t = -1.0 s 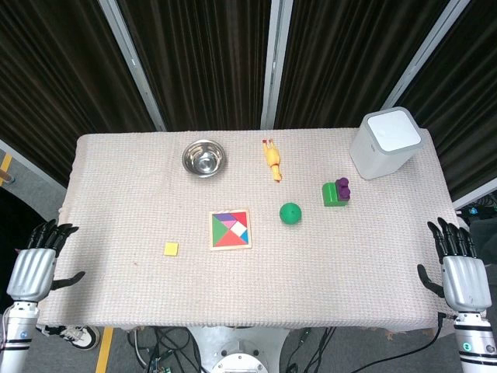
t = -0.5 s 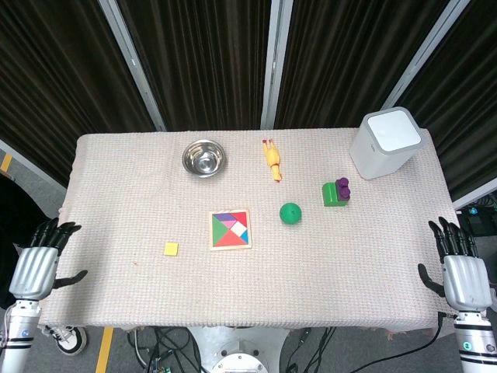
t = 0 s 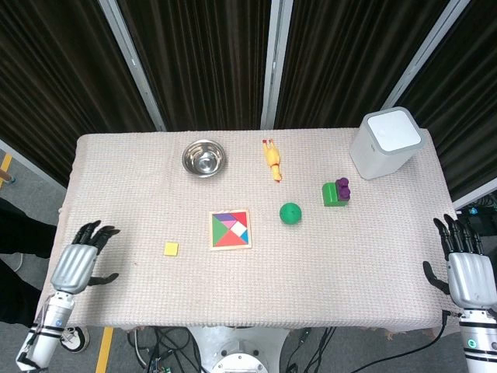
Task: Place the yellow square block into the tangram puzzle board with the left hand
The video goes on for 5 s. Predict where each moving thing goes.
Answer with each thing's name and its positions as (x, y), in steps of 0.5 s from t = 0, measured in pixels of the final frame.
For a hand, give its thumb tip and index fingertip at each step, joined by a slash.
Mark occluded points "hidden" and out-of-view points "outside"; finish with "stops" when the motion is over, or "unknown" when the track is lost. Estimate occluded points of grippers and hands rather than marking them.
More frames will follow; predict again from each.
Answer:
yellow square block: (171, 249) (171, 249) (171, 249) (171, 249) (171, 249) (170, 249) (175, 246) (206, 235) (226, 232) (233, 231) (236, 228)
left robot hand: (117, 274)/(120, 231) (154, 274)/(161, 234) (166, 264)/(172, 232) (166, 260)/(171, 236) (170, 258)/(175, 238) (170, 257)/(174, 241) (175, 253)/(179, 239) (203, 242)/(210, 227) (222, 238)/(231, 225) (229, 237)/(239, 225) (231, 234)/(242, 221)
right robot hand: (426, 262)/(435, 218) (429, 262)/(438, 218) (429, 261)/(440, 218) (430, 262)/(440, 218) (432, 262)/(443, 219) (433, 263)/(443, 220) (432, 263)/(443, 220) (434, 262)/(446, 219) (438, 263)/(450, 220) stops

